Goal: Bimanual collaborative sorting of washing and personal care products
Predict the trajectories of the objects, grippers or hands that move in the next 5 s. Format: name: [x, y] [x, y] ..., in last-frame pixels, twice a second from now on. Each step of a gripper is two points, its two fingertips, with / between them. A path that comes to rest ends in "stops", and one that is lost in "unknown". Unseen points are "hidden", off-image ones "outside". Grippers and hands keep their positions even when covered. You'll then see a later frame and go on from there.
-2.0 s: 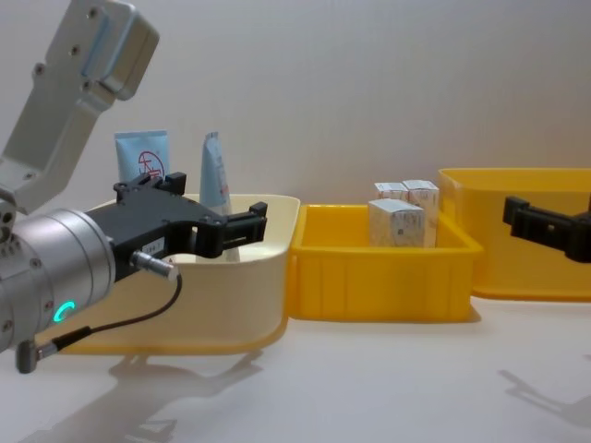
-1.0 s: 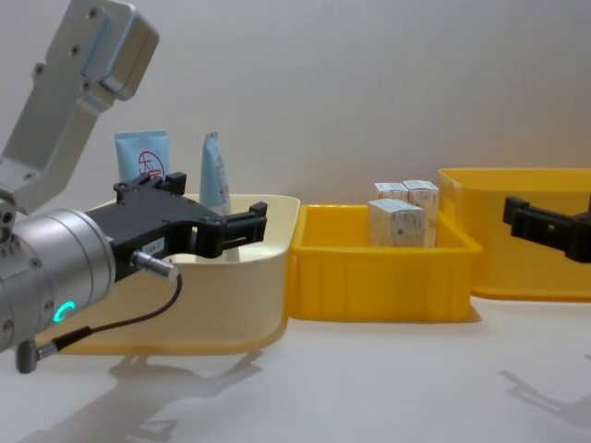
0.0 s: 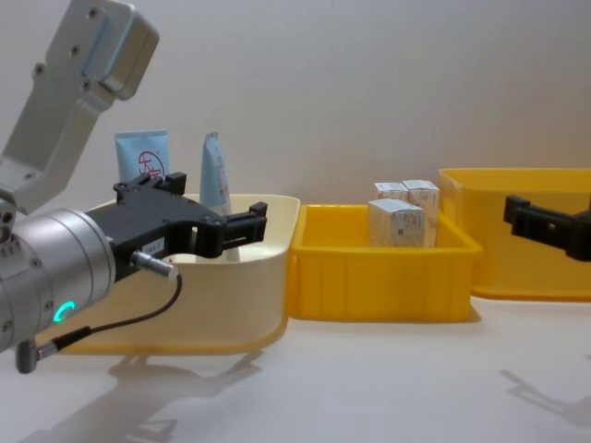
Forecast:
white soap box: [396, 247] [396, 247] [396, 247] [396, 247] [396, 247] [396, 247] [396, 247] [396, 247] [396, 247] [405, 200] [416, 140]
right gripper: [510, 210]/[589, 205] [522, 139]/[589, 136] [475, 153]/[543, 150] [429, 166]/[496, 165] [382, 180]/[448, 180] [359, 196]/[428, 193] [350, 203]/[422, 200] [356, 203]/[419, 200] [366, 202]/[411, 200] [380, 151]/[420, 150] [395, 88]/[434, 87]

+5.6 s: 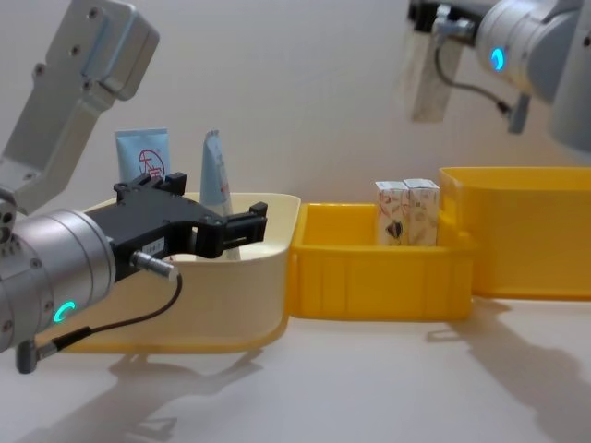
white soap box: [428, 68] [509, 19] [566, 2] hidden [588, 42] hidden hidden hidden hidden hidden hidden
left gripper: [179, 183]/[260, 221] [179, 183]/[260, 221] [179, 183]/[260, 221] [179, 183]/[260, 221] [179, 183]/[260, 221] [179, 183]/[260, 221] [179, 183]/[260, 221] [179, 183]/[260, 221] [180, 178]/[259, 217] [186, 171]/[257, 209] [189, 174]/[254, 209]
right gripper: [413, 12]/[451, 12] [459, 0]/[498, 0] outside outside [570, 0]/[589, 0] [551, 17]/[584, 17] [520, 46]/[572, 45] [489, 75]/[560, 73] [486, 79]/[557, 76] stops

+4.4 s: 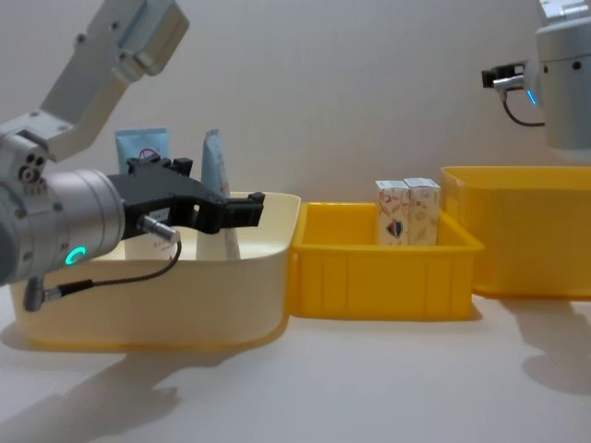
blue and white tube: [216, 222] [216, 222] [216, 222] [211, 221] [207, 213] [211, 182] [214, 151] [228, 93] [249, 16] [260, 1] [267, 4]
left gripper: [186, 170]/[258, 209] [188, 174]/[256, 209] [191, 177]/[247, 207] [198, 184]/[236, 202] [206, 183]/[228, 191] [209, 152]/[231, 160] [213, 120]/[235, 129] [226, 72]/[249, 78] [245, 12]/[270, 13] [257, 0]/[281, 0] [264, 0]/[288, 0]
right gripper: [486, 79]/[557, 77] [485, 79]/[556, 77] [485, 79]/[556, 77] [485, 79]/[556, 77] [485, 79]/[556, 77] [485, 79]/[556, 77] [485, 79]/[556, 77] [480, 79]/[550, 76] [471, 79]/[540, 75] [449, 77]/[513, 73] [424, 75]/[483, 71]

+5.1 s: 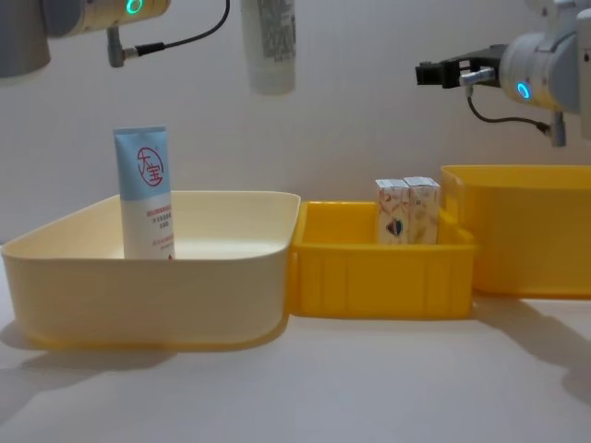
blue and white tube: [268, 6] [273, 16] [259, 34] [215, 66] [214, 64] [260, 42] [288, 37] [299, 37] stops
left gripper: [265, 0]/[289, 0] [270, 0]/[295, 0] [255, 2]/[278, 5] [211, 29]/[235, 31] [211, 27]/[234, 30] [256, 6]/[279, 7] [283, 1]/[307, 3] [295, 0]/[319, 2] stops
right gripper: [420, 75]/[477, 71] [392, 79]/[440, 76] [368, 96]/[406, 90] [340, 99]/[372, 92] [301, 100]/[335, 94] [284, 112]/[319, 102] [278, 88]/[312, 82] [270, 81]/[309, 72] [267, 82]/[305, 71] [268, 80]/[300, 71] [270, 78]/[295, 71]

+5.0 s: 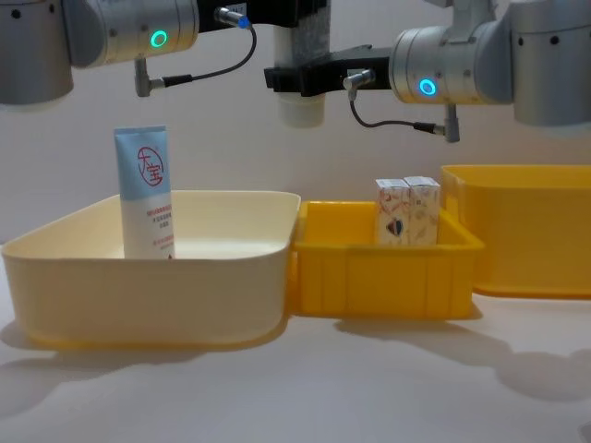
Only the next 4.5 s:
blue and white tube: [301, 37] [301, 37] [301, 37] [340, 29] [412, 14] [477, 3] [530, 18] [567, 98] [570, 196] hidden
left gripper: [298, 0]/[322, 2] [294, 0]/[328, 3] [289, 0]/[334, 4] [276, 0]/[342, 6] stops
right gripper: [270, 78]/[295, 71] [270, 78]/[295, 71] [270, 78]/[295, 71] [307, 71]/[332, 64] [379, 57]/[405, 51] [444, 44]/[472, 40] [493, 45]/[532, 42] [522, 56]/[583, 54] [535, 61]/[589, 58] [538, 63]/[589, 60]

